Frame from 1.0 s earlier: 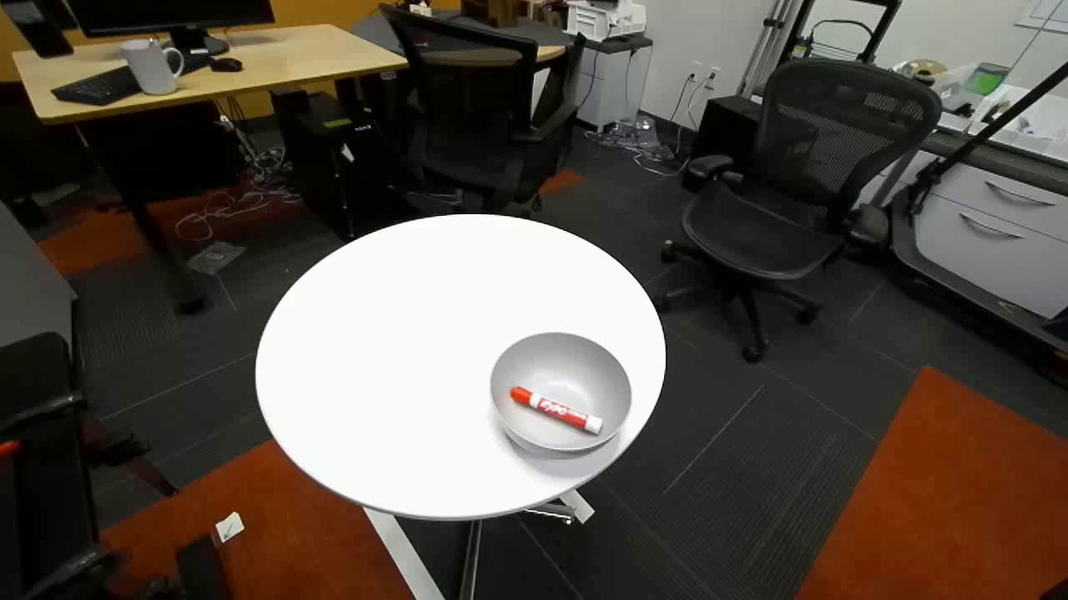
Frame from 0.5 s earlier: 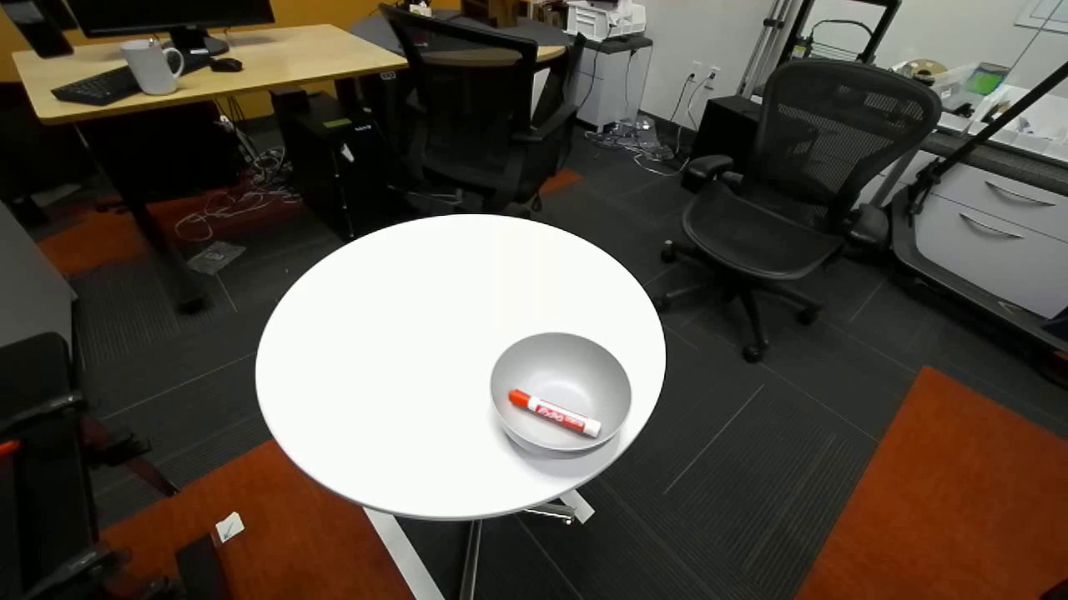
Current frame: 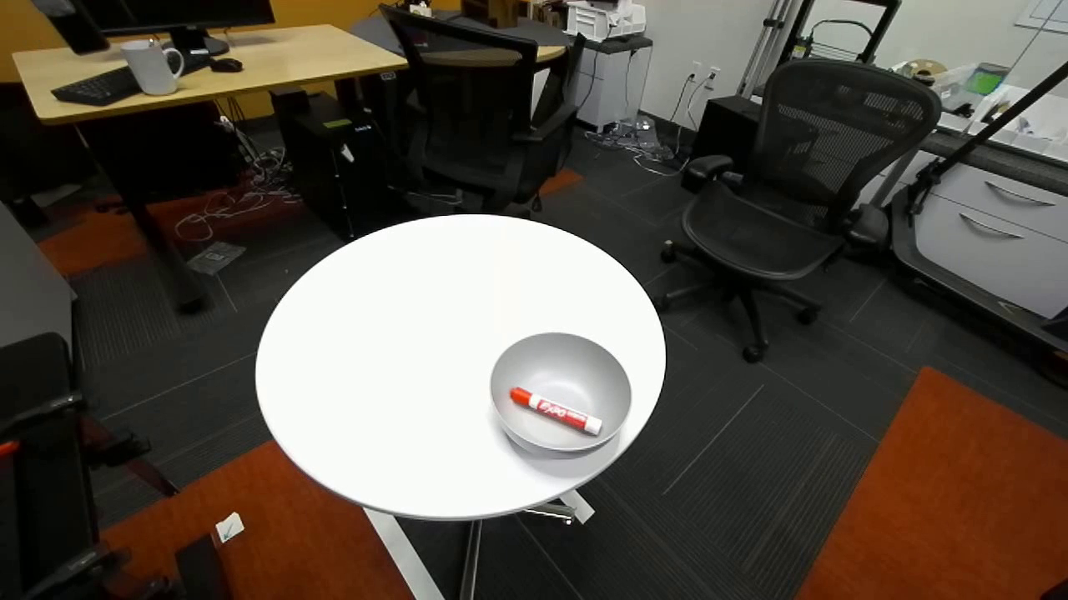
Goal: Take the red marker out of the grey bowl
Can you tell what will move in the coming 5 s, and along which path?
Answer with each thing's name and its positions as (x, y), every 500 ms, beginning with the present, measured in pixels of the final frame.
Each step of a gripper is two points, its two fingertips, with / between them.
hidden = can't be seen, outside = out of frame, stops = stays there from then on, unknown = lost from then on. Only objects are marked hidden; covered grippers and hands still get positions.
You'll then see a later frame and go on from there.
gripper: (104, 45)/(124, 20) (268, 73)/(304, 32) (416, 189)/(458, 136) (478, 248)/(521, 196) (482, 249)/(525, 199) (497, 289)/(538, 235) (536, 357)/(571, 303) (558, 397)/(587, 345) (561, 421)/(587, 370) (560, 433)/(585, 384) (571, 429)/(583, 404)

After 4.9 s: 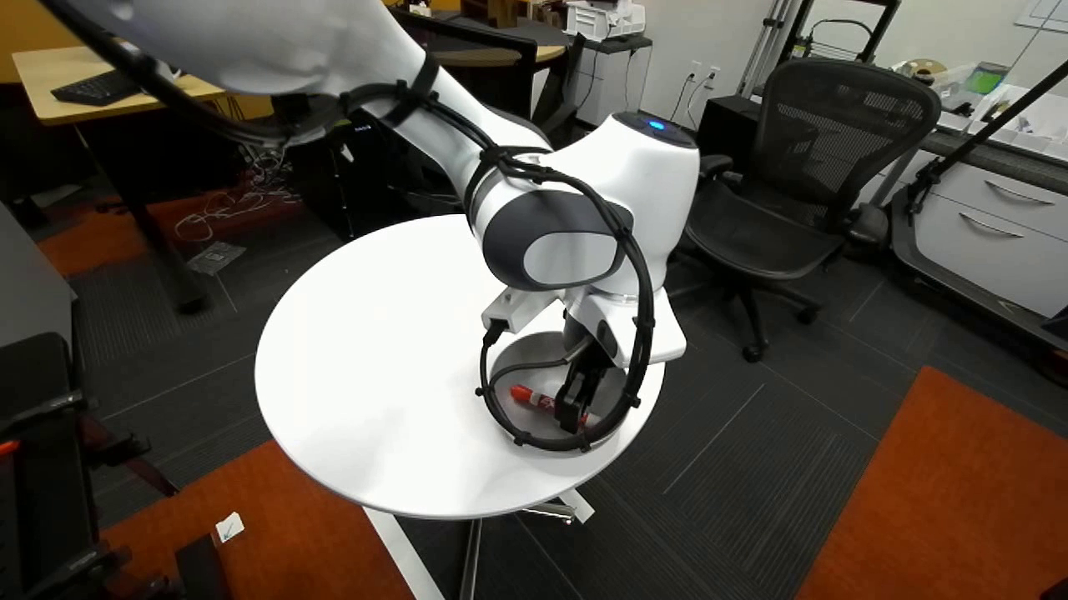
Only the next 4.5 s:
red marker: (556, 408) (557, 405) (519, 365) (478, 322) (446, 301) (441, 343) (439, 364) (440, 375) (435, 385) (433, 388)
gripper: (569, 429)/(583, 401) (576, 424)/(581, 414) (588, 376)/(593, 365) (524, 308)/(532, 298) (459, 319)/(468, 310) (455, 367)/(463, 358) (458, 383)/(469, 371) (457, 385)/(487, 351) (454, 357)/(489, 316) (440, 335)/(478, 291)

